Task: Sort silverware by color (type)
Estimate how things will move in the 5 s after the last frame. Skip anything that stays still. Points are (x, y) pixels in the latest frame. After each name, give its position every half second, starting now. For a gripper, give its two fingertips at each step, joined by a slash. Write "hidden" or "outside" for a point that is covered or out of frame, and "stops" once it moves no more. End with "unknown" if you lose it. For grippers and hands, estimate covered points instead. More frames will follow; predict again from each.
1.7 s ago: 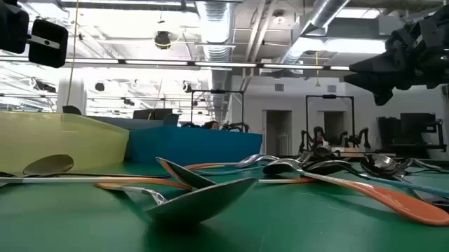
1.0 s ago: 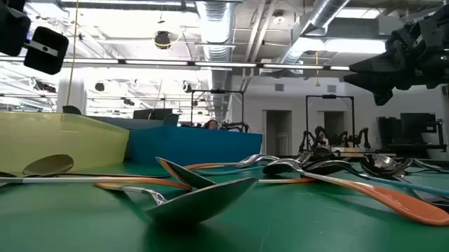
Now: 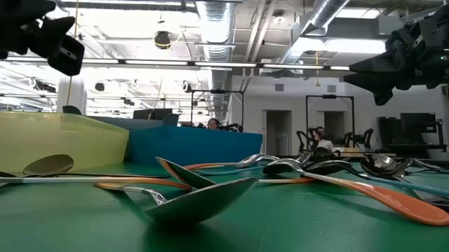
robot's left gripper: (71, 20)/(56, 8) (79, 11)/outside outside outside (105, 7)/outside (102, 16)/(103, 8) (103, 18)/(104, 10) (104, 26)/(105, 18) (103, 33)/(105, 26) stops
robot's right gripper: (348, 73)/(344, 83) (348, 73)/(344, 83) (347, 59)/(342, 71) (348, 38)/(344, 52) (346, 22)/(346, 35) (313, 55)/(319, 64) (300, 101)/(306, 103) (298, 147)/(303, 143) (304, 171)/(306, 165) (310, 173)/(311, 173) (312, 162)/(313, 162)

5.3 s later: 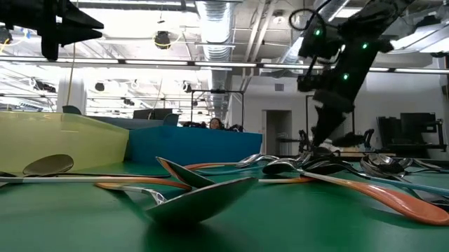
dark-handled spoon: (323, 141) (273, 87) (218, 52) (156, 44) (107, 42) (79, 61) (65, 81) (63, 87) (64, 93) (67, 99) hidden
robot's left gripper: (103, 34)/(105, 28) (103, 34)/(105, 28) (103, 35)/(104, 29) (102, 35)/(104, 29) (99, 13)/(100, 5) (98, 5)/outside (98, 6)/outside (98, 8)/(98, 1) stops
robot's right gripper: (314, 141)/(314, 141) (257, 68)/(257, 68) (201, 45)/(201, 46) (128, 33)/(129, 34) (100, 32)/(100, 33) (71, 50)/(71, 50) (65, 82)/(66, 82) (68, 88)/(68, 87) (71, 95)/(71, 94) (76, 103)/(76, 102) (77, 104)/(78, 101)

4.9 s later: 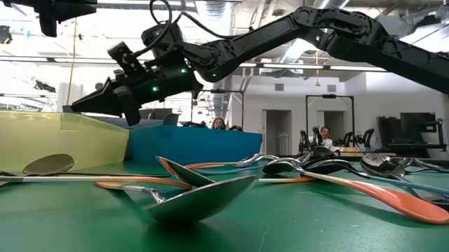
robot's right gripper: (76, 104)/(78, 102) (97, 50)/(98, 49) (200, 41)/(198, 43) outside outside (338, 9)/(336, 16) (310, 51)/(309, 57) (299, 83)/(298, 93) (288, 96)/(287, 108) (262, 91)/(262, 103) (254, 105)/(255, 113)

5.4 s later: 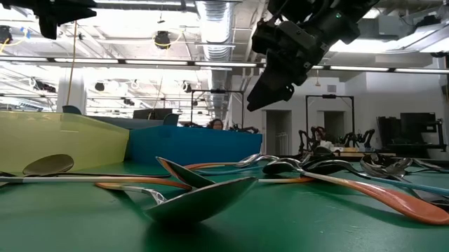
robot's left gripper: (98, 14)/(98, 7) (98, 15)/(98, 8) (97, 24)/(98, 19) (99, 32)/(100, 27) (101, 28)/(101, 22) (101, 27)/(100, 21) (100, 28)/(100, 22) (102, 35)/(102, 29) (106, 26)/(105, 20) (106, 23)/(104, 15) (106, 22)/(105, 14)
robot's right gripper: (247, 100)/(248, 108) (245, 98)/(245, 106) (244, 97)/(244, 105) (234, 85)/(235, 94) (232, 82)/(233, 91) (231, 80)/(232, 90) (230, 78)/(231, 88) (226, 73)/(227, 83) (221, 65)/(222, 75) (220, 62)/(221, 72) (224, 70)/(227, 81)

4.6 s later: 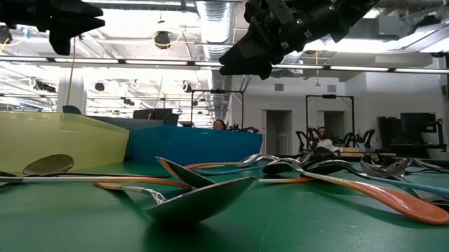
robot's left gripper: (106, 23)/(104, 15) (106, 23)/(105, 15) (106, 25)/(105, 18) (106, 26)/(106, 18) (102, 36)/(104, 30) (102, 36)/(104, 31) (102, 36)/(105, 31) (104, 33)/(106, 27) (105, 35)/(106, 28) (105, 38)/(106, 31) (104, 39)/(106, 33)
robot's right gripper: (219, 61)/(220, 71) (229, 74)/(232, 85) (251, 67)/(256, 81) (263, 73)/(275, 88) (276, 94)/(287, 103) (263, 129)/(269, 131) (252, 136)/(249, 134) (242, 137)/(239, 135) (224, 128)/(224, 127) (213, 119)/(214, 120) (205, 113)/(207, 114)

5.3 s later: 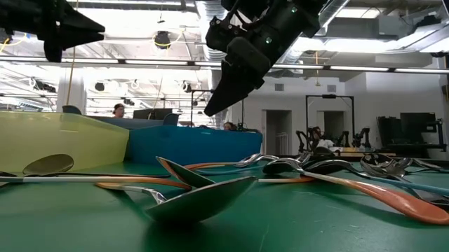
blue-handled spoon: (249, 169) (249, 169) (249, 169) (249, 169) (249, 169) (250, 168) (253, 144) (253, 86) (199, 36) (163, 51) (144, 52)
robot's left gripper: (105, 37)/(106, 31) (104, 38)/(105, 32) (105, 37)/(106, 31) (105, 40)/(106, 34) (105, 40)/(106, 34) (104, 41)/(106, 34) (104, 42)/(105, 35) (105, 34)/(106, 26) (104, 20)/(104, 13) stops
robot's right gripper: (206, 113)/(208, 114) (214, 120)/(212, 119) (252, 139)/(241, 138) (266, 176)/(254, 171) (265, 175)/(261, 173) (266, 174)/(265, 174) (264, 157)/(263, 157) (236, 79)/(235, 80) (188, 30)/(189, 31) (158, 40)/(158, 41) (141, 54)/(141, 54)

